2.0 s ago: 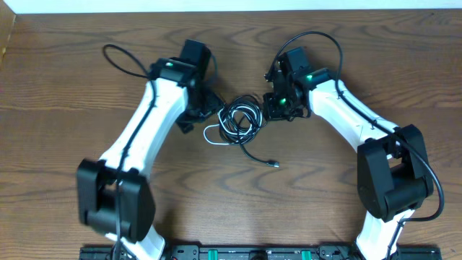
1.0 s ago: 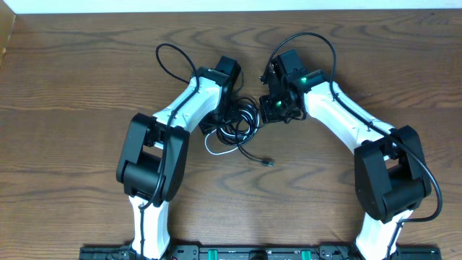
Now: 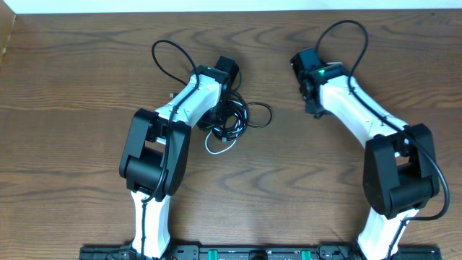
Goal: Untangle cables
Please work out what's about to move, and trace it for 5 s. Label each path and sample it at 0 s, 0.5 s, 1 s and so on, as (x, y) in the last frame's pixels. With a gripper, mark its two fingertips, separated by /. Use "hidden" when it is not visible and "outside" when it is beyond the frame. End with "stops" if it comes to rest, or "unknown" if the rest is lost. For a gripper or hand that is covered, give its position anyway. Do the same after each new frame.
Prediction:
robot's right gripper: (333, 105)/(334, 105) (293, 104)/(312, 107) (263, 109)/(286, 111) (260, 111)/(284, 110) (263, 110)/(285, 108) (265, 109)/(288, 107) (266, 112)/(288, 110) (311, 108)/(333, 111) (311, 101)/(334, 109) (260, 112)/(284, 110) (265, 113)/(293, 106)

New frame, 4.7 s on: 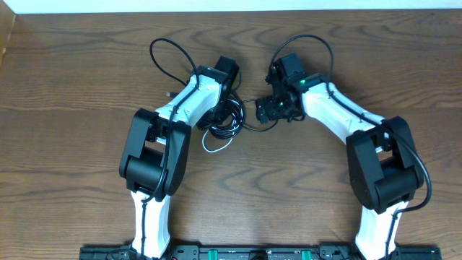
robot's left gripper: (209, 122)/(211, 122) (209, 122)/(211, 122) (209, 122)/(211, 122) (209, 122)/(211, 122) (207, 123)/(212, 121) (196, 121)/(215, 115) (171, 107)/(193, 97) (145, 112)/(166, 99) (139, 117)/(159, 104) stops
robot's right gripper: (259, 115)/(287, 109) (274, 111)/(301, 104) (287, 108)/(316, 102) (310, 105)/(343, 103) (306, 104)/(339, 104) (305, 105)/(337, 105) (297, 105)/(328, 106) (260, 107)/(288, 101) (221, 111)/(247, 99) (201, 117)/(215, 108) (199, 126)/(209, 120)

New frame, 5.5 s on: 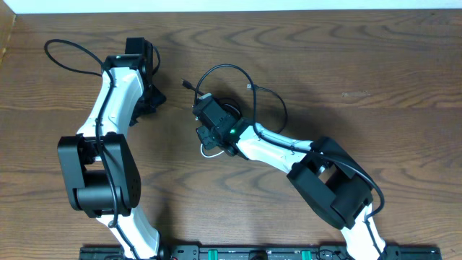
black cable: (232, 116) (219, 103) (221, 101) (223, 98) (223, 98) (220, 106) (217, 114) (212, 115) stops
white cable: (218, 128) (205, 114) (208, 110) (210, 106) (211, 105) (207, 114) (202, 120) (196, 118) stops
robot's left gripper: (131, 117)/(150, 103) (134, 117)/(154, 103) (148, 110)/(169, 98) (182, 99)/(200, 94) (186, 97)/(203, 92) (185, 97)/(203, 92) (185, 97)/(203, 92) (182, 98)/(199, 92) (153, 112)/(170, 100) (147, 115)/(164, 101) (147, 115)/(164, 101)
robot's right gripper: (208, 128)/(208, 128) (201, 107)/(201, 107) (213, 101)/(213, 101) (213, 88)/(213, 88) (206, 95)/(207, 95) (200, 102)/(207, 102) (200, 105)/(210, 105) (209, 107)/(216, 107) (213, 89)/(224, 84) (208, 100)/(217, 90) (210, 107)/(211, 105)

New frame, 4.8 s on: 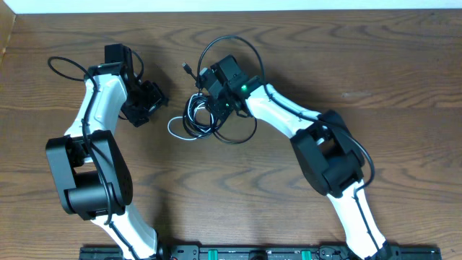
black cable: (212, 115) (212, 113) (220, 80) (257, 65) (287, 70) (314, 77) (326, 91) (326, 94) (329, 99) stops
white cable: (196, 118) (197, 120) (205, 80) hidden hidden hidden hidden (323, 90) (323, 96) stops
robot's right gripper: (208, 109)/(216, 100) (208, 103)/(208, 103) (220, 65)/(220, 65) (262, 56)/(262, 56) (301, 58)/(301, 58) (334, 64)/(335, 63) (340, 79)/(341, 78) (319, 80)/(321, 77) (272, 103)/(278, 92) (291, 94)/(307, 88) (333, 79)/(350, 81)

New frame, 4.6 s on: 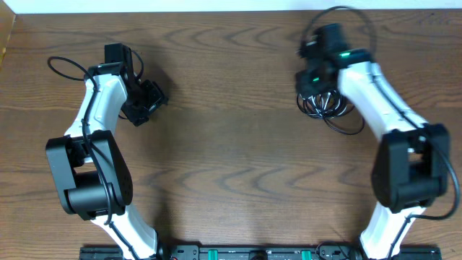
black cable: (328, 100) (329, 100) (329, 100) (329, 100) (328, 100) (331, 95) (336, 84) (334, 97) (303, 108) (297, 115) (294, 116)
white cable: (323, 97) (322, 97) (322, 97) (322, 97) (321, 97) (327, 89) (328, 75) (336, 95) (308, 105) (296, 111) (294, 112)
robot's right gripper: (299, 87)/(315, 83) (337, 82)/(354, 84) (337, 79)/(355, 82) (347, 88)/(365, 94) (341, 95)/(353, 98) (350, 93)/(350, 93) (350, 67)/(350, 67) (325, 80)/(325, 80) (285, 102)/(284, 95) (258, 107)/(262, 89) (279, 81)/(287, 76)

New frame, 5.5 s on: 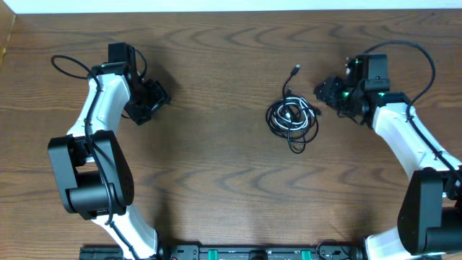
black cable: (292, 118) (292, 118) (292, 118) (291, 118) (289, 119) (287, 121) (285, 123) (285, 123) (261, 133) (244, 141) (241, 142)
white cable: (294, 113) (294, 113) (293, 114) (291, 114) (292, 114) (295, 114) (292, 116) (291, 117) (265, 131) (246, 141) (244, 141)
robot's right gripper: (315, 90)/(328, 97) (306, 99)/(312, 107) (306, 104)/(310, 111) (300, 107)/(300, 107) (291, 96)/(291, 96) (242, 130)/(243, 129) (251, 131)/(263, 128) (290, 110)/(290, 110) (247, 131)/(247, 131) (225, 122)/(226, 122) (240, 124)/(242, 124)

